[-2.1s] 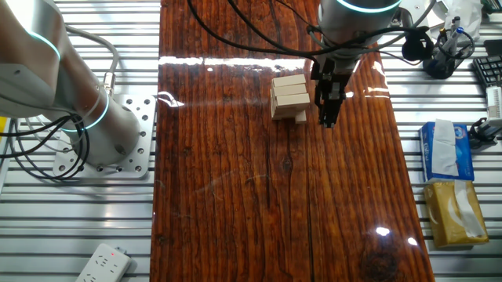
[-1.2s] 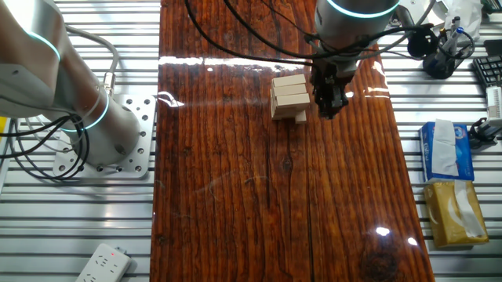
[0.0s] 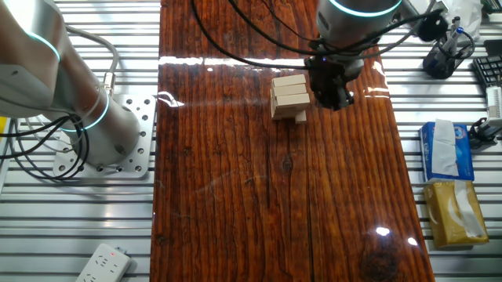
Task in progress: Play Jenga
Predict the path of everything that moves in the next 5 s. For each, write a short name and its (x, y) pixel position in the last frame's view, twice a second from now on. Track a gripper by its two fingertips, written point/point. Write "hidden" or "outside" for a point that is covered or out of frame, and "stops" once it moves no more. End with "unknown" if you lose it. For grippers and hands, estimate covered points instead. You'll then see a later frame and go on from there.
gripper: (320, 105)/(320, 105) (320, 105)/(320, 105) (321, 102)/(321, 102) (321, 100)/(321, 100) (321, 101)/(321, 101) (320, 101)/(320, 101) (320, 102)/(320, 102) (319, 104)/(319, 104) (318, 106)/(318, 106) (316, 108)/(316, 108) (311, 109)/(318, 109)

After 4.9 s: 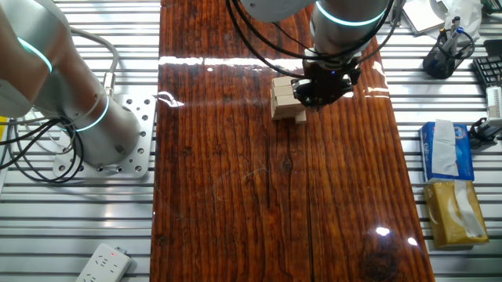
gripper: (315, 109)/(315, 109) (310, 111)/(318, 110) (309, 112)/(317, 111) (308, 113)/(316, 113) (307, 114)/(315, 114) (306, 115)/(314, 114) (302, 115)/(318, 114) (301, 116)/(317, 116) stops

